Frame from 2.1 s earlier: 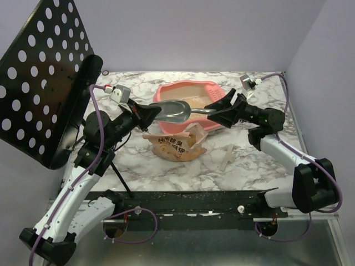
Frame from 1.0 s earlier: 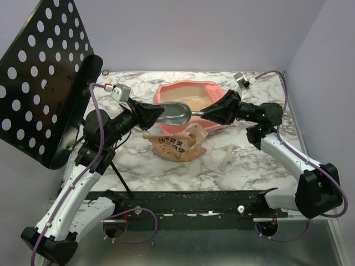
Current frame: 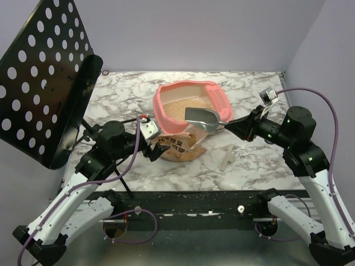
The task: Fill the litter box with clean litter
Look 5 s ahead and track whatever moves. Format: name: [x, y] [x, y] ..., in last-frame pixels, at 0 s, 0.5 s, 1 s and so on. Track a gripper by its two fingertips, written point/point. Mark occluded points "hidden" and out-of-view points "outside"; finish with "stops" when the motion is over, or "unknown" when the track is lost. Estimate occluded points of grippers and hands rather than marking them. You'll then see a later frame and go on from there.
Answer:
metal scoop: [208, 120] [211, 125] [210, 130] [206, 134] [204, 139] [202, 143] [197, 144] [191, 144] [183, 144] [175, 144] [174, 141]
tan printed litter bag: [177, 144] [178, 144] [178, 145] [178, 146] [179, 147] [179, 147] [179, 148] [177, 149] [173, 149] [169, 150] [167, 148]
robot's left gripper: [161, 129]/[171, 146] [168, 135]/[169, 137] [168, 139]/[168, 139] [168, 141]/[168, 141] [170, 144]/[170, 144] [172, 150]/[172, 150] [174, 151]/[174, 151] [176, 150]/[176, 150] [174, 147]/[174, 147] [155, 138]/[155, 138] [155, 139]/[155, 139]
robot's right gripper: [226, 124]/[228, 123] [230, 129]/[232, 128] [224, 131]/[226, 129] [213, 131]/[215, 129] [221, 139]/[223, 136] [206, 137]/[208, 134] [199, 139]/[201, 138] [198, 144]/[200, 144] [198, 145]/[199, 145] [183, 143]/[183, 144] [184, 140]/[185, 140]

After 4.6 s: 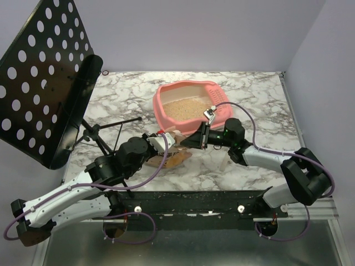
metal scoop: [174, 144] [174, 140] [184, 143] [194, 145] [200, 146] [203, 146] [207, 141] [212, 117] [211, 96] [198, 100] [209, 103]
robot's left gripper: [152, 137]/[152, 137] [157, 140]/[157, 140] [165, 141]/[165, 141] [172, 143]/[172, 143] [174, 146]/[174, 146] [170, 143]/[170, 143] [165, 141]/[165, 141] [164, 140]/[164, 140] stops
robot's right gripper: [181, 143]/[181, 144] [187, 139]/[188, 139] [203, 140]/[203, 141] [214, 146]/[215, 146] [218, 149]/[218, 150] [222, 151]/[222, 152] [225, 147]/[225, 148] [230, 124]/[230, 126] [223, 96]/[224, 98] [202, 99]/[205, 99] [220, 94]/[224, 92]

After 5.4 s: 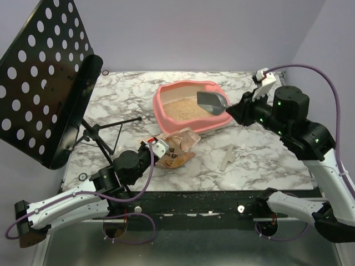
metal scoop: [217, 105] [210, 141] [201, 143] [192, 145] [184, 147] [179, 147] [184, 146] [192, 148] [198, 151] [202, 149] [205, 139]
robot's left gripper: [163, 139]/[163, 139] [163, 140]/[163, 140] [166, 141]/[166, 141] [168, 143]/[168, 143] [167, 143]/[167, 143] [167, 143]/[167, 143] [167, 143]/[167, 143] [170, 144]/[170, 144] [171, 145]/[171, 145] [168, 144]/[168, 144] [160, 139]/[160, 139]
robot's right gripper: [228, 109]/[231, 107] [224, 141]/[227, 139] [211, 140]/[213, 138] [192, 140]/[194, 139] [183, 148]/[184, 149] [185, 147]/[185, 147] [199, 145]/[199, 145] [211, 148]/[211, 148] [216, 154]/[216, 155] [221, 155]/[220, 156] [224, 148]/[223, 149]

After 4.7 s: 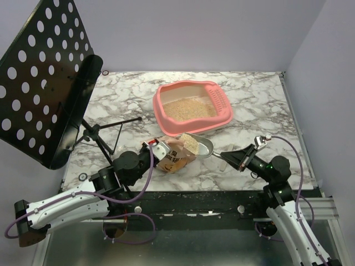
metal scoop: [204, 147] [206, 134] [205, 103] [208, 100] [208, 96] [217, 96] [213, 135] [203, 140] [199, 138] [198, 135] [192, 141]
robot's left gripper: [165, 142]/[165, 142] [160, 138]/[160, 138] [160, 138]/[160, 138] [159, 138]/[159, 138] [160, 138]/[160, 138] [161, 138]/[161, 138] stops
robot's right gripper: [221, 153]/[221, 154] [225, 141]/[225, 142] [221, 108]/[221, 110] [217, 105]/[220, 106] [209, 97]/[213, 95] [225, 99]/[229, 98] [228, 136]/[231, 134] [216, 138]/[218, 135] [214, 129]/[216, 127] [210, 131]/[213, 129] [198, 141]/[200, 139]

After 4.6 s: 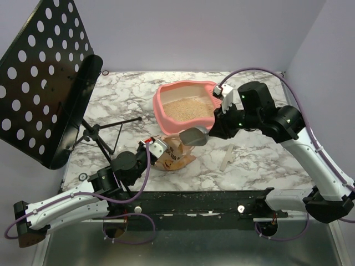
metal scoop: [198, 136] [190, 143] [182, 149] [178, 151] [180, 149] [187, 149] [195, 151] [201, 148] [204, 135] [202, 109] [202, 101]
robot's left gripper: [162, 139]/[162, 139] [163, 139]/[163, 139] [164, 139]/[164, 139] [164, 140]/[164, 140] [163, 139]/[163, 139] [167, 141]/[167, 141] [170, 142]/[170, 142] [165, 141]/[165, 141] [159, 138]/[159, 138] [157, 137]/[157, 137] [155, 138]/[155, 138]
robot's right gripper: [210, 133]/[212, 130] [193, 142]/[195, 140] [184, 149]/[185, 148] [184, 152]/[185, 152] [192, 145]/[193, 146] [206, 149]/[207, 150] [214, 152]/[214, 153] [219, 153]/[219, 154] [223, 147]/[223, 149] [219, 114]/[219, 116] [213, 100]/[215, 101]

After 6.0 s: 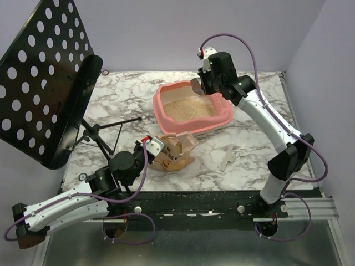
metal scoop: [200, 86] [228, 87] hidden hidden hidden hidden [242, 111] stops
tan printed litter bag: [172, 152] [172, 152] [172, 152] [172, 152] [172, 152] [172, 152] [172, 152] [174, 154] [183, 155] [197, 149] [201, 146]
pink litter box: [192, 108] [192, 108] [192, 108] [192, 108] [192, 108] [192, 108] [192, 108] [192, 108] [191, 106] [188, 99] [185, 91]
robot's left gripper: [158, 137]/[158, 137] [157, 137]/[157, 137] [157, 137]/[157, 137] [156, 138]/[156, 138] [156, 138]/[156, 138] [156, 138]/[156, 138] [156, 138]/[156, 138] [158, 138]/[158, 138] [172, 136]/[172, 136] [187, 129]/[187, 129] [186, 128]/[186, 128]
robot's right gripper: [203, 86]/[206, 85] [226, 91]/[230, 90] [261, 112]/[265, 113] [255, 115]/[258, 116] [251, 108]/[254, 109] [241, 131]/[248, 132] [234, 112]/[245, 113] [209, 132]/[216, 129] [197, 138]/[204, 137] [187, 120]/[195, 122] [198, 99]/[208, 101]

